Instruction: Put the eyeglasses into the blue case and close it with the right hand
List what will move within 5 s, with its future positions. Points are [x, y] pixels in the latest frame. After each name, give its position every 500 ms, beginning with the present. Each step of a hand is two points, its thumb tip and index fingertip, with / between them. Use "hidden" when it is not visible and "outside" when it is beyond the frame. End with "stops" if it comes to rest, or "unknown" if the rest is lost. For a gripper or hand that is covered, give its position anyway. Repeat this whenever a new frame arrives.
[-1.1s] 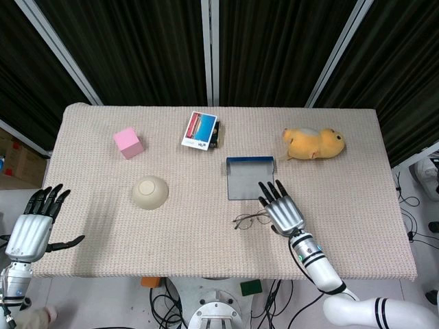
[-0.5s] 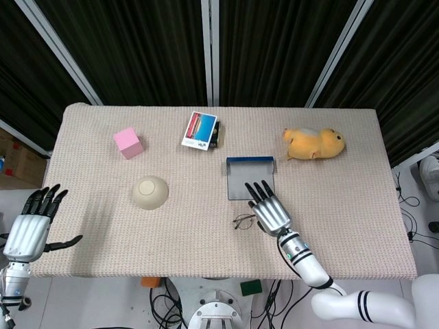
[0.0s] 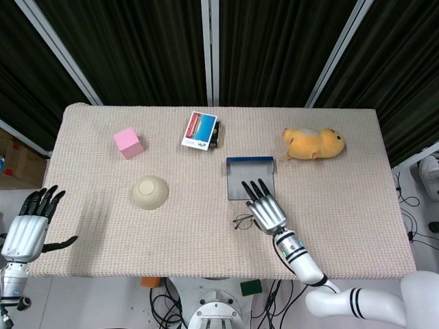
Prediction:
wire-rim eyeglasses: [252, 219] [252, 219] [251, 219] [251, 203] [249, 182] [246, 171] [246, 171] [246, 172] [246, 172] [244, 169] [244, 168]
left robot hand: [78, 237]/[65, 191] [76, 237]/[64, 191] [75, 237]/[63, 191] [74, 237]/[63, 191] [71, 237]/[59, 192] stops
right robot hand: [255, 219]/[247, 202] [254, 218]/[246, 203] [252, 217]/[245, 204] [253, 201]/[247, 188] [251, 181]/[245, 167] [248, 171]/[242, 157] [248, 171]/[242, 159] [251, 175]/[243, 160] [253, 178]/[245, 165] [250, 175]/[241, 164] [258, 187]/[247, 170]

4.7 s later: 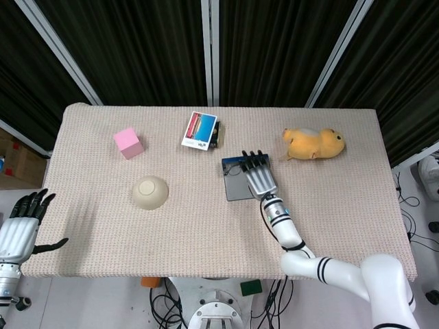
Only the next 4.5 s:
wire-rim eyeglasses: [244, 168] [244, 168] [244, 168] [244, 168] [245, 177] [253, 189] [275, 206] hidden hidden hidden
blue glasses case: [247, 178] [247, 178] [247, 178] [247, 178] [248, 182] [254, 190] [274, 204] [267, 201] [264, 198] [264, 198]
left robot hand: [68, 239]/[56, 194] [71, 238]/[59, 193] [70, 237]/[58, 192] [69, 237]/[56, 192] [72, 237]/[60, 192] [75, 237]/[64, 192] stops
right robot hand: [250, 177]/[239, 162] [264, 193]/[252, 175] [260, 196]/[250, 182] [257, 193]/[248, 180] [260, 196]/[251, 183] [267, 201]/[261, 188] [288, 211]/[283, 199] [279, 203]/[272, 187] [276, 197]/[266, 176] [275, 192]/[263, 164]

